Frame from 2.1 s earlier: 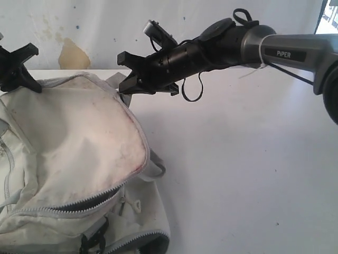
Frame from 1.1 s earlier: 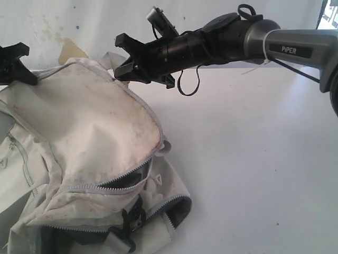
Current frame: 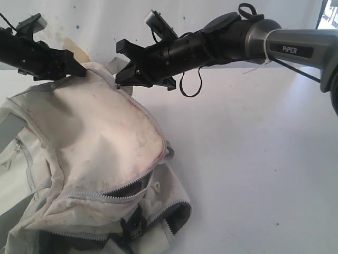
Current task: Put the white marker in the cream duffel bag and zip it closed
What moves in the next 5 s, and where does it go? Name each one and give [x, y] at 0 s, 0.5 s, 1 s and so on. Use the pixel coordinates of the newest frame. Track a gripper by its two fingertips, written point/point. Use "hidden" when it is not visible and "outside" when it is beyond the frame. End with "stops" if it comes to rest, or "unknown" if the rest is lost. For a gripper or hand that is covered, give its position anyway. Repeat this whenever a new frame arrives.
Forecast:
cream duffel bag: [79, 172] [80, 174] [80, 174] [76, 168] [76, 165] [75, 163] [76, 159] [76, 157] [76, 161] stops
robot's left gripper: [73, 74]/[93, 70] [82, 75]/[96, 74] [84, 76]/[86, 76] [56, 77]/[57, 76] [39, 76]/[40, 75] [24, 77]/[25, 76] [31, 67]/[32, 66] [46, 64]/[47, 63] [22, 83]/[24, 82] [19, 66]/[29, 60] [49, 53]/[60, 53]
robot's right gripper: [116, 82]/[117, 82] [116, 83]/[116, 84] [115, 84]/[116, 85] [129, 95]/[130, 96] [138, 87]/[139, 87] [140, 95]/[141, 96] [142, 73]/[143, 74] [132, 66]/[132, 66] [154, 94]/[154, 94] [135, 75]/[136, 76] [130, 82]/[131, 82]

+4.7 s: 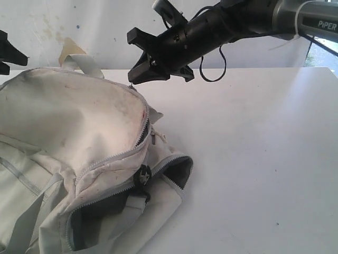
robot's left gripper: [15, 67]/[33, 58] [77, 53]/[85, 61] [121, 79]/[123, 94] [118, 96]/[118, 97] [107, 93]/[107, 94] [102, 94]/[102, 95] [105, 91]/[105, 92] [105, 91]/[105, 92] [105, 91]/[105, 92] [105, 91]/[105, 92] [105, 96]/[106, 97]
robot's right gripper: [131, 78]/[131, 78] [130, 82]/[131, 83] [130, 85]/[131, 85] [136, 92]/[137, 92] [148, 93]/[149, 93] [153, 80]/[155, 81] [161, 105]/[174, 100] [146, 108]/[153, 99] [136, 121]/[141, 110] [128, 125]/[131, 120] [153, 113]/[159, 112]

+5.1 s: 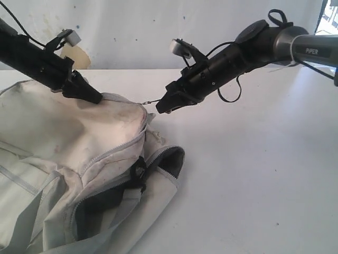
cream duffel bag: [73, 163] [74, 163] [84, 166] [87, 162] [88, 154] stops
robot's left gripper: [104, 96]/[105, 97] [103, 94]/[104, 94] [99, 86]/[100, 85] [90, 70]/[91, 68] [82, 56]/[83, 54] [83, 60]/[85, 58] [61, 63]/[79, 54] [14, 83]/[20, 82] outside outside outside
robot's right gripper: [158, 110]/[164, 110] [167, 111]/[173, 112] [171, 107]/[178, 109] [131, 101]/[139, 106] [138, 136]/[147, 139] [139, 144]/[149, 147] [127, 116]/[158, 125] [202, 110]/[212, 113] [275, 133]/[275, 133] [324, 130]/[324, 130] outside

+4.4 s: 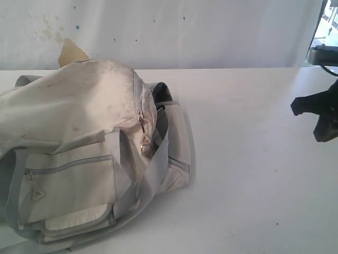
robot's right gripper: [317, 136]/[317, 136] outside outside outside outside outside outside stops

